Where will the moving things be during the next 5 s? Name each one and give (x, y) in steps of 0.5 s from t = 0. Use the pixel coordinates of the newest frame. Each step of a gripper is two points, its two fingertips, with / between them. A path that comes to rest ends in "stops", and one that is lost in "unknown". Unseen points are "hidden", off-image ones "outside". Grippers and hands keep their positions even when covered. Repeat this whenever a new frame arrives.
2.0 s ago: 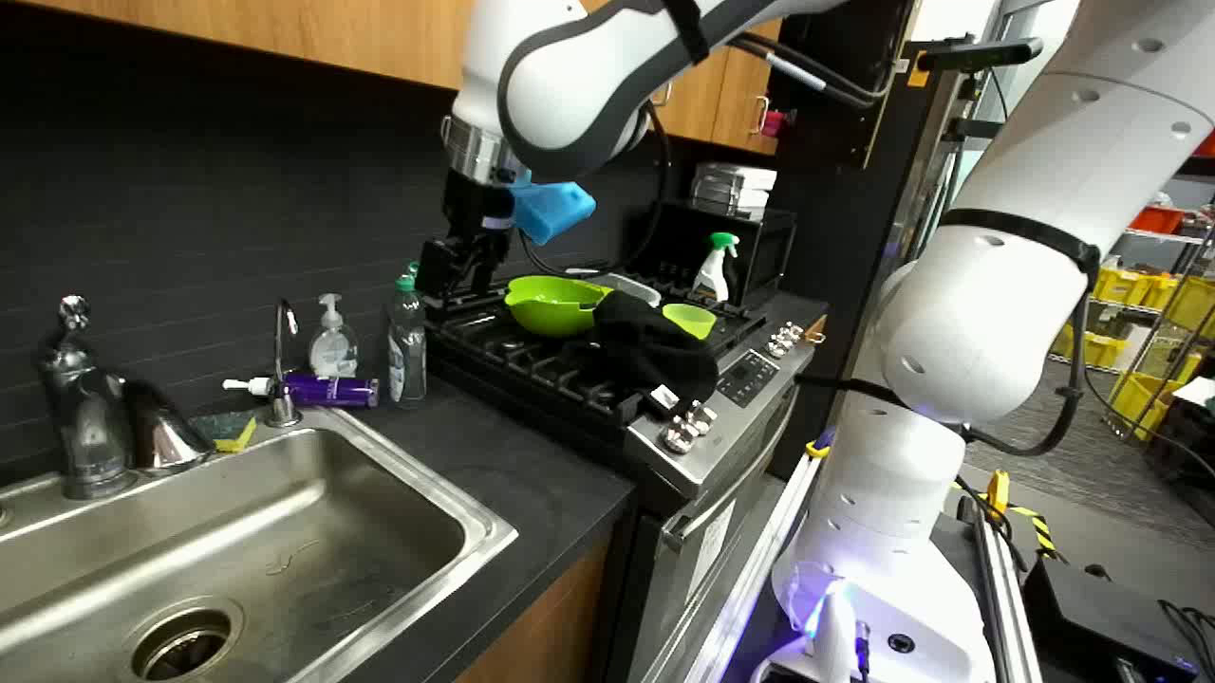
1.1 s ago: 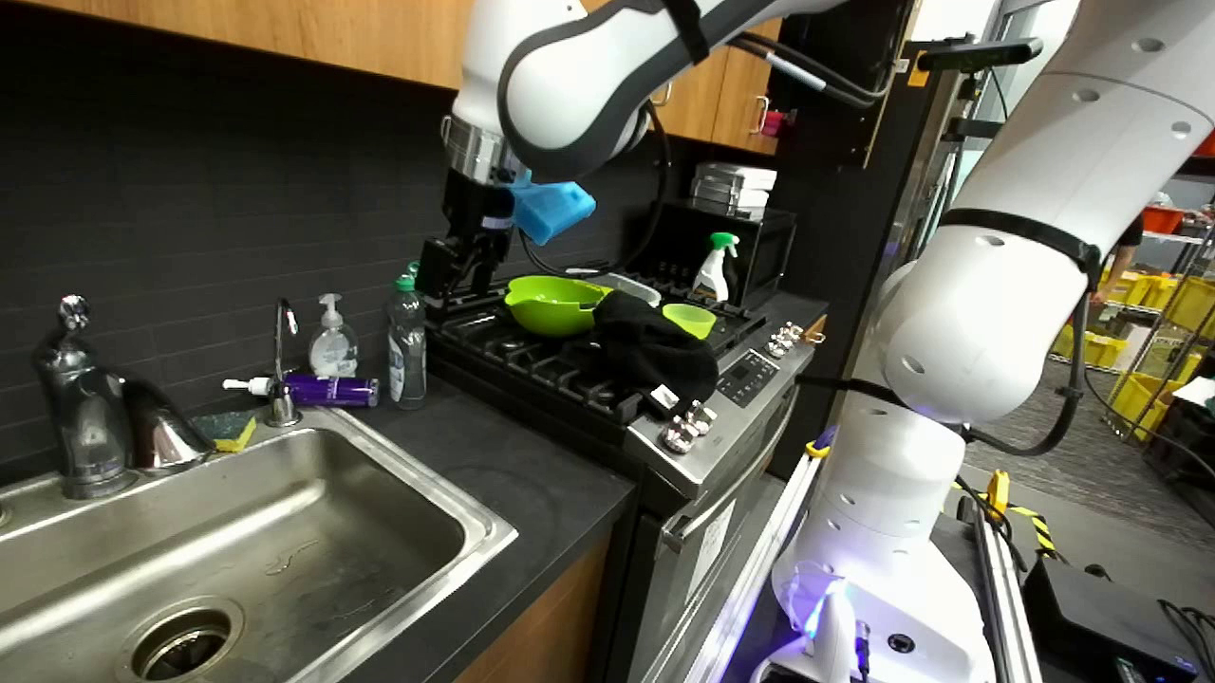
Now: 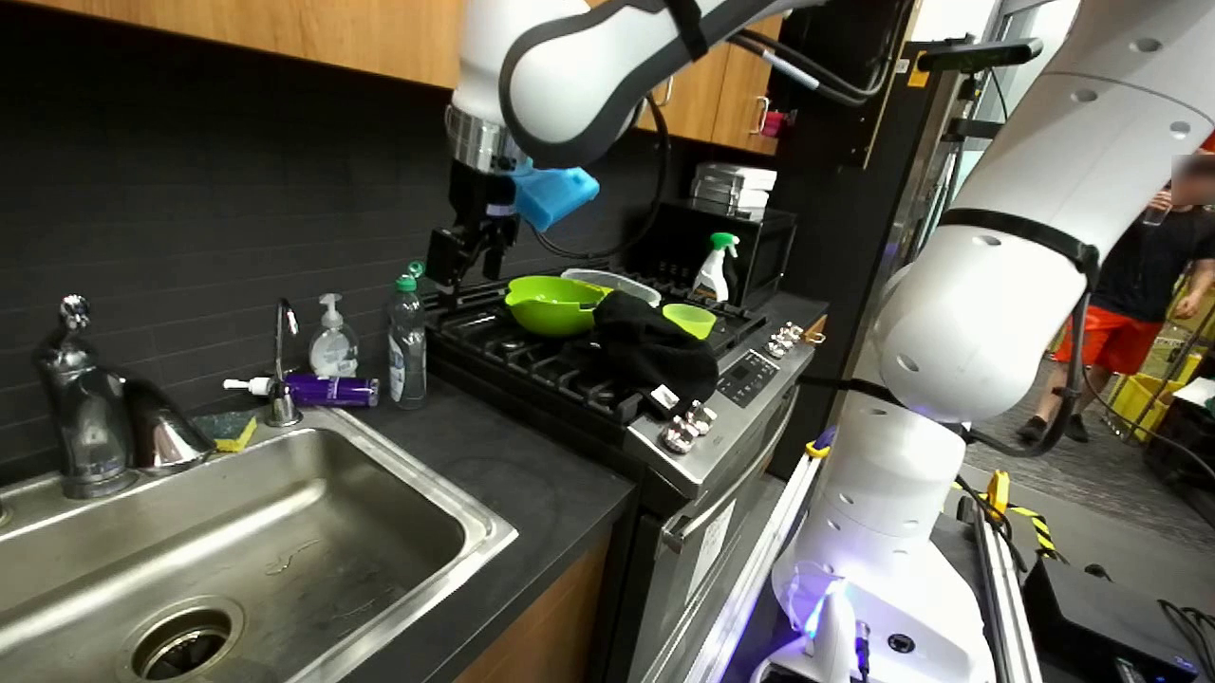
gripper: (487, 279)/(448, 306) (546, 208)/(504, 228) (631, 176)/(585, 190) (689, 170)/(639, 178) (700, 178)/(648, 177) (727, 164)/(675, 160) (742, 157)/(689, 153) (741, 151)/(688, 146) (756, 98)/(705, 89) (775, 88)/(726, 74) (810, 94)/(768, 70)

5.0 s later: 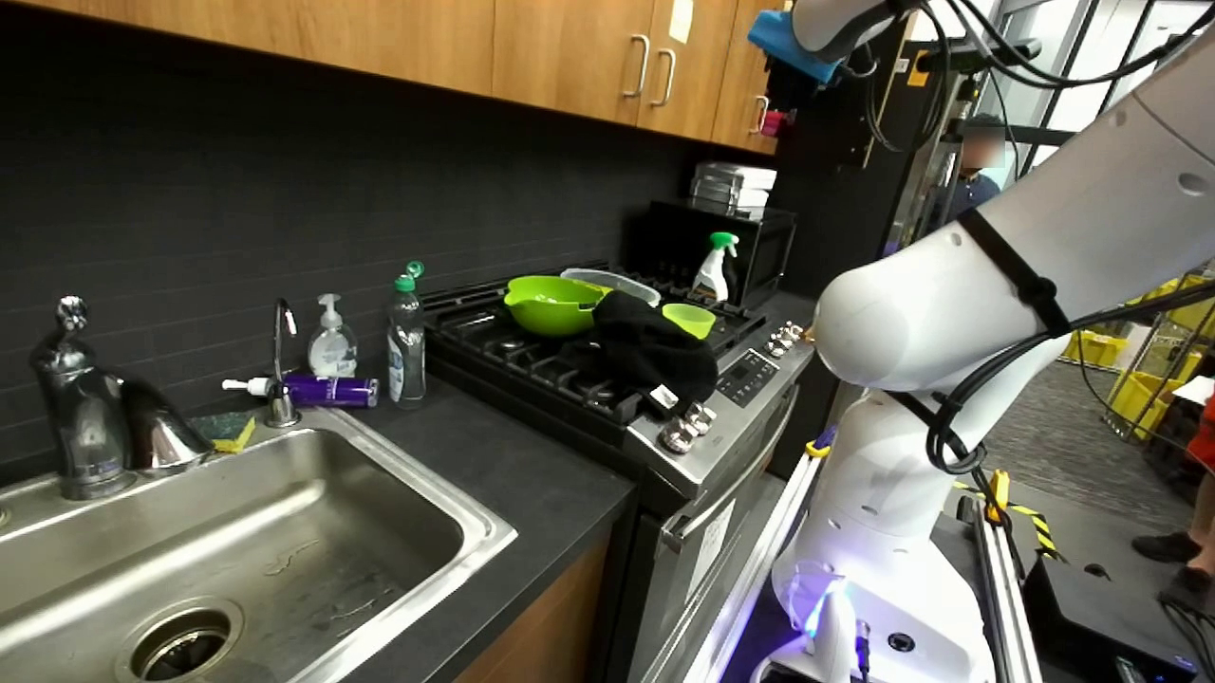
gripper: (810, 94)/(768, 70) (827, 93)/(789, 67) (827, 86)/(788, 62) (830, 79)/(792, 56) (829, 79)/(792, 54) (831, 80)/(800, 50) (827, 81)/(804, 47) (811, 84)/(791, 49) (767, 102)/(743, 71) (762, 96)/(746, 69) (762, 88)/(748, 63)

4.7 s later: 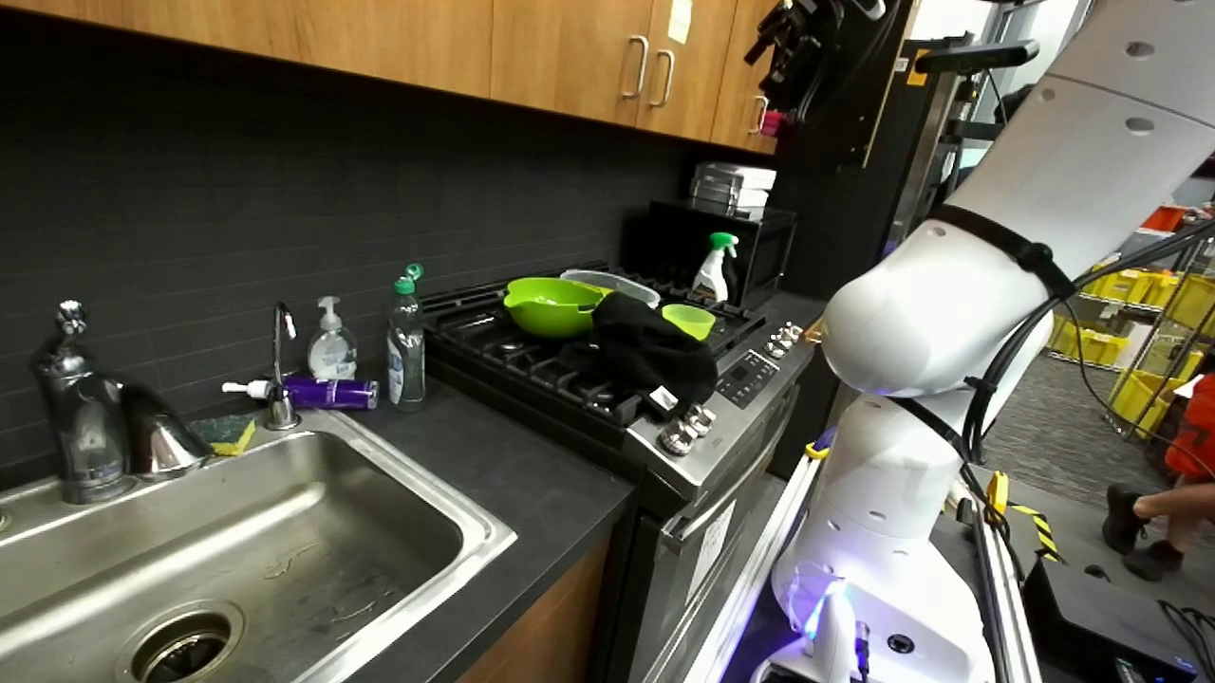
gripper: (762, 89)/(748, 63) (752, 88)/(741, 64) (712, 62)/(708, 48) (687, 51)/(688, 54) (698, 52)/(702, 67) (702, 54)/(706, 69) (712, 62)/(717, 76) (713, 57)/(716, 68) (679, 65)/(679, 75) (679, 66)/(681, 72) (675, 60)/(677, 63)

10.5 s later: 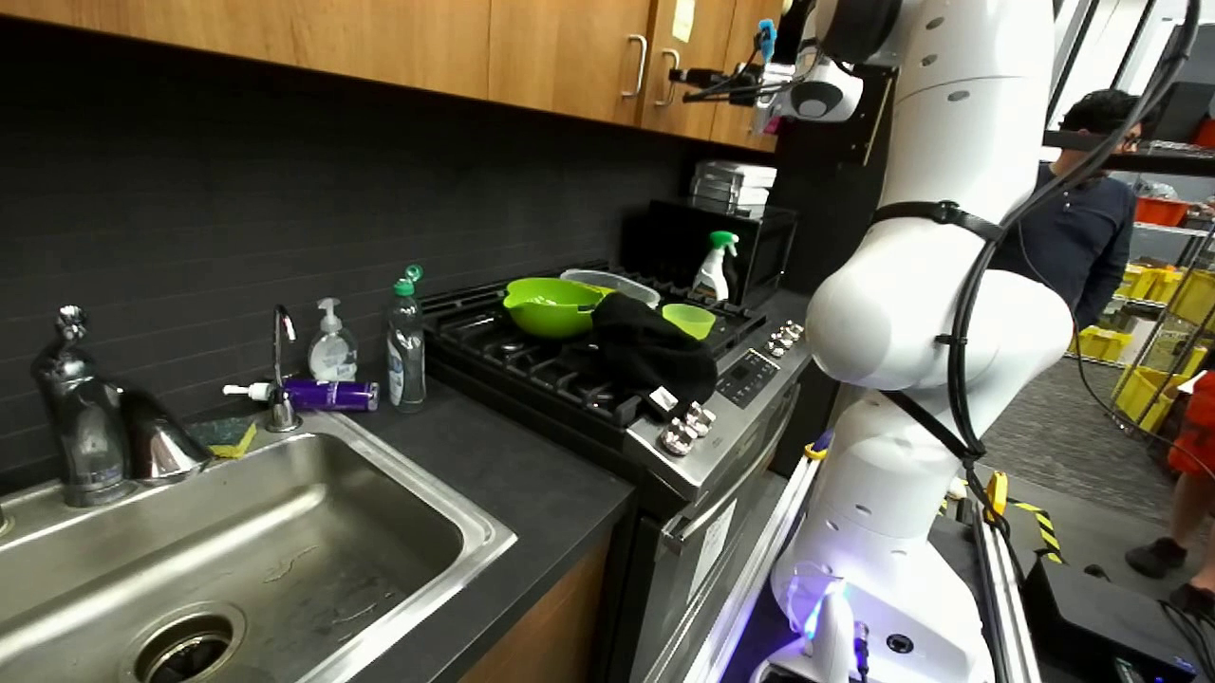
wooden cabinet door with metal handle: (687, 63) (694, 63) (700, 64) (707, 64) (713, 64) (715, 64) (718, 65) (722, 66) (727, 66) (734, 68) (740, 68)
gripper: (670, 72)/(671, 73) (679, 74)/(680, 74) (691, 76)/(692, 77) (709, 79)/(710, 79) (715, 80)/(717, 80) (717, 80)/(718, 81) (721, 81)/(722, 81) (726, 82)/(727, 82) (732, 83)/(734, 83) (742, 84)/(743, 85) (751, 86)/(753, 86)

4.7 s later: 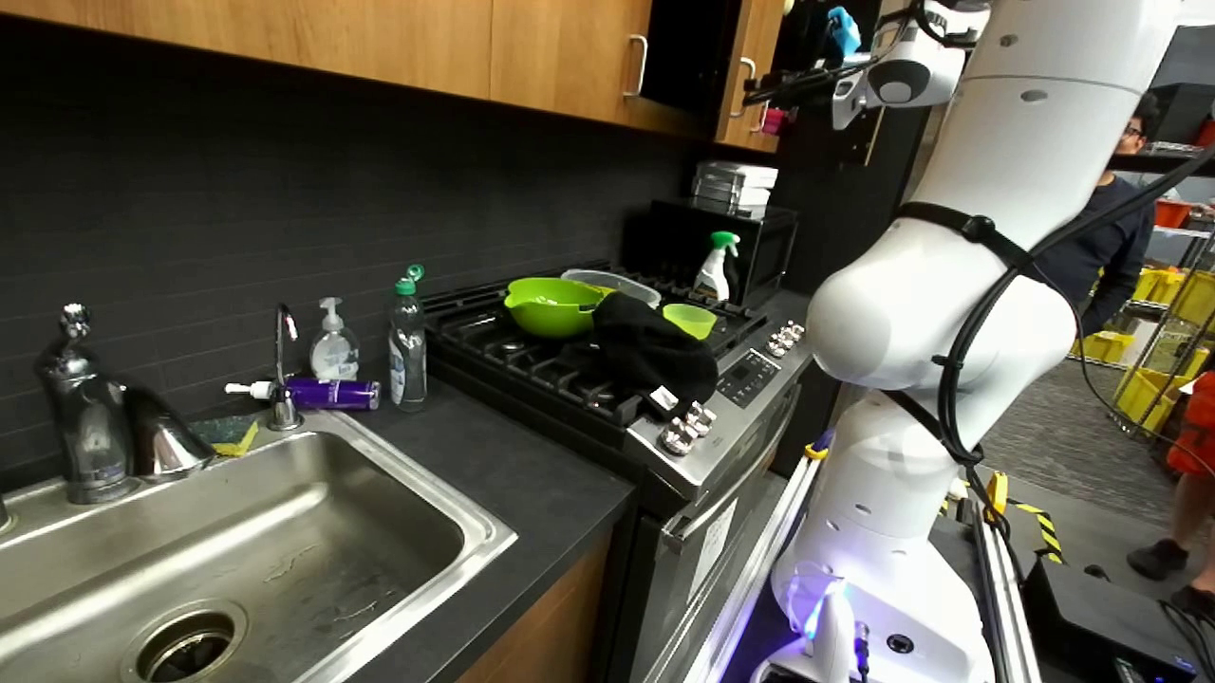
wooden cabinet door with metal handle: (737, 68) (742, 68) (748, 69) (754, 70) (760, 70) stops
gripper: (746, 85)/(747, 85) (753, 86)/(755, 86) (764, 87)/(767, 88) (778, 90)/(781, 91) (787, 92)/(790, 92) (797, 94)/(800, 94) (799, 94)/(802, 94) (795, 93)/(799, 93) (794, 93)/(798, 93) (794, 93)/(798, 93) (834, 82)/(850, 78)

